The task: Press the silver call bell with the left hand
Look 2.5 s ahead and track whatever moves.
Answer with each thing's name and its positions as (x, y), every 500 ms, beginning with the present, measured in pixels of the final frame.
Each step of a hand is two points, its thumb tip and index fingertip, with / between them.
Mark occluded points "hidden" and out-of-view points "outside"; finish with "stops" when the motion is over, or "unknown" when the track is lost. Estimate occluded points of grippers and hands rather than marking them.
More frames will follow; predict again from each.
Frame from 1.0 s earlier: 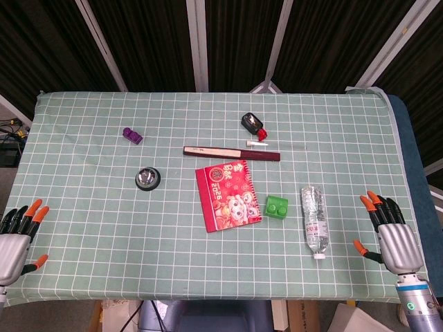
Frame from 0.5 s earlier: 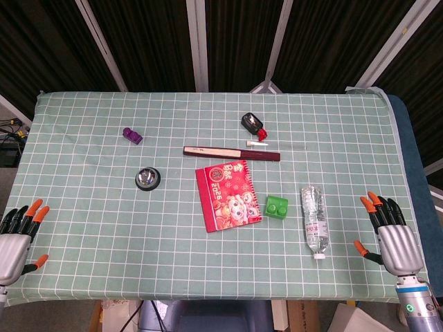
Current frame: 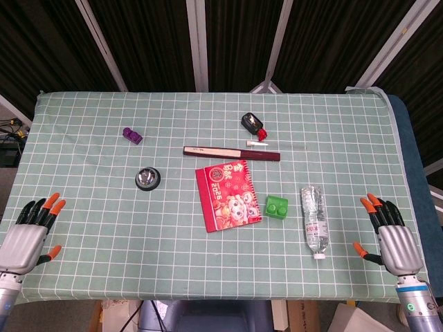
left robot hand: (60, 246)/(64, 201) (100, 207)/(113, 176) (126, 198)/(138, 169) (137, 197)/(148, 168) (137, 196)/(147, 164) (136, 187)/(144, 151)

